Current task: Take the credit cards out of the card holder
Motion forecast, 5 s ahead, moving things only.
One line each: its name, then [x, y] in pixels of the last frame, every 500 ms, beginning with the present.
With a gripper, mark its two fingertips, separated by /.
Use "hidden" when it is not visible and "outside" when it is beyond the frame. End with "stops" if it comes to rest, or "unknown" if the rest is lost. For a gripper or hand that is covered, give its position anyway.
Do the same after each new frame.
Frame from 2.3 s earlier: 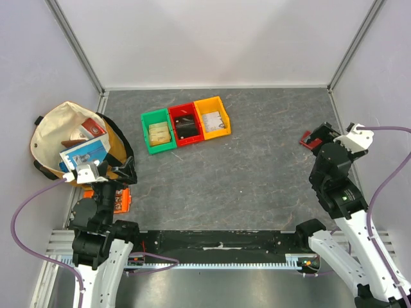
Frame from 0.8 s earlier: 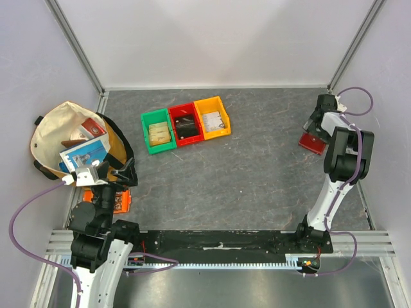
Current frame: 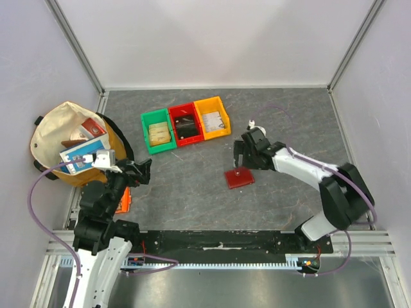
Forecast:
red card holder: [239, 178] [235, 176] [225, 172] [219, 169] [220, 169] [220, 170] [220, 170] [221, 170] [221, 170] [221, 170] [222, 174]
robot's left gripper: [129, 158]/[149, 158] [165, 163]/[180, 163] [181, 165]/[196, 166] [199, 159]/[211, 159] [205, 170]/[213, 170] [212, 181]/[220, 180] [206, 180]/[216, 178] [215, 164]/[225, 165] [215, 169]/[222, 171] [219, 169]/[219, 169] [204, 175]/[204, 175]
robot's right gripper: [235, 164]/[255, 165] [250, 180]/[259, 182] [231, 167]/[237, 167] [229, 172]/[238, 176] [225, 171]/[232, 177] [223, 170]/[229, 174] [228, 173]/[228, 173] stops

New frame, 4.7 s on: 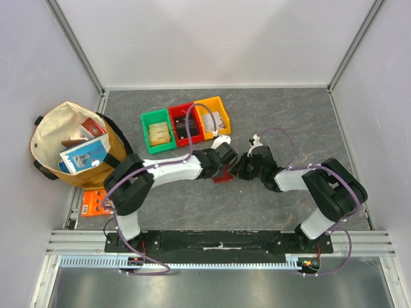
red card holder: [222, 170] [222, 177] [224, 180] [224, 180] [220, 178] [217, 181] [217, 182] [217, 182] [217, 182] [214, 183] [214, 183]
robot's left gripper: [214, 170]/[214, 170] [203, 184]/[203, 184] [205, 187]/[205, 187] [204, 187]/[204, 187] [197, 191]/[197, 191] [189, 191]/[189, 191] [189, 191]/[189, 191] [189, 191]/[189, 191] [189, 190]/[189, 190] [187, 192]/[187, 192] [186, 192]/[186, 192]
robot's right gripper: [230, 172]/[230, 172] [227, 174]/[237, 174] [214, 180]/[231, 172] [220, 181]/[237, 172] [234, 171]/[244, 168] [231, 176]/[245, 172] [205, 184]/[222, 174] [202, 188]/[218, 176] [210, 180]/[225, 171] [222, 176]/[238, 168] [215, 177]/[222, 173]

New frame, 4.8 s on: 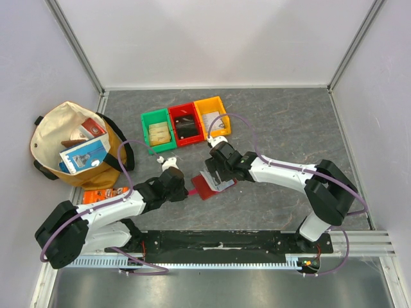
robot's left gripper: [187, 192]/[187, 192] [185, 189]/[185, 189] [187, 173]/[196, 171] [209, 167]/[216, 166] [211, 176]/[216, 175] [210, 181]/[215, 179] [213, 183]/[216, 181] [214, 183]/[216, 182] [215, 184]/[215, 184] [212, 185]/[212, 185] [209, 186]/[210, 186]
robot's right gripper: [216, 178]/[230, 170] [206, 186]/[208, 184] [205, 182]/[210, 180] [229, 171]/[231, 170] [226, 174]/[226, 173] [225, 177]/[225, 177] stops

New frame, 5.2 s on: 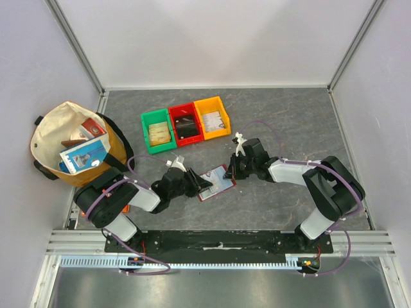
white credit card: [213, 183] [209, 184] [204, 186] [203, 174] [204, 158] [204, 168] [202, 174] [209, 147] [221, 119] [214, 121] [212, 121]
robot's left gripper: [209, 186]/[211, 184] [209, 185]/[209, 185] [202, 189]/[202, 189] [198, 181]/[198, 181] [200, 160]/[200, 160] [199, 170]/[199, 170] [198, 176]/[198, 176] [171, 143]/[183, 152] [141, 132]/[161, 135] [138, 132]/[158, 134] [141, 132]/[161, 135]
robot's right gripper: [225, 177]/[225, 177] [225, 177]/[225, 177] [225, 177]/[225, 177] [225, 171]/[232, 169] [223, 167]/[232, 152] [216, 167]/[217, 151] [211, 172]/[211, 172] [216, 150]/[216, 150] [227, 119]/[227, 119] [216, 125]/[216, 125] [217, 125]/[223, 125]

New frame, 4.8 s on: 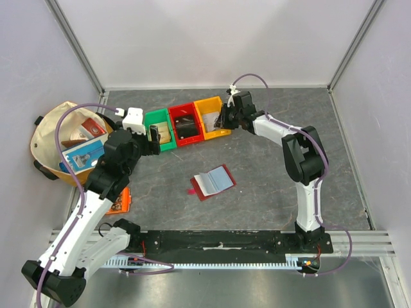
robot's left gripper: [139, 132]/[159, 135] [149, 134]/[167, 137] [188, 153]/[202, 157] [209, 174]/[214, 175] [201, 186]/[206, 186] [196, 191]/[200, 191] [197, 191]/[199, 191] stops
robot's right gripper: [216, 125]/[218, 126] [226, 125]/[237, 124] [228, 163]/[237, 161] [225, 179]/[232, 177] [224, 182]/[229, 180] [223, 184]/[229, 183] [217, 185]/[221, 184] [209, 185]/[215, 182] [223, 179]/[233, 175] [223, 182]/[232, 179] [221, 184]/[228, 182]

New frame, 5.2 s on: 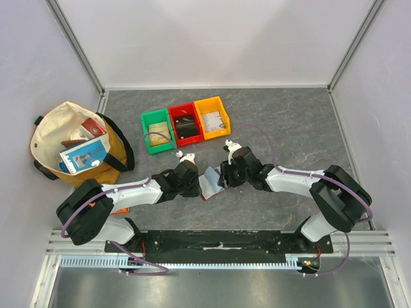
robot's left gripper: [199, 191]/[201, 191] [200, 191]/[202, 191] [190, 187]/[196, 186] [201, 178]/[209, 176] [209, 180]/[217, 177] [213, 185]/[219, 183] [217, 187]/[219, 185] [217, 187]/[217, 187] [213, 190]/[213, 190] stops
robot's right gripper: [218, 184]/[225, 181] [210, 190]/[215, 187] [205, 194]/[211, 190] [223, 169]/[228, 167] [227, 173]/[228, 173] [226, 178]/[226, 178] [226, 178]/[226, 178] [226, 178]/[226, 178] [226, 179]/[226, 179] [225, 178]/[226, 178] [222, 183]/[223, 182]

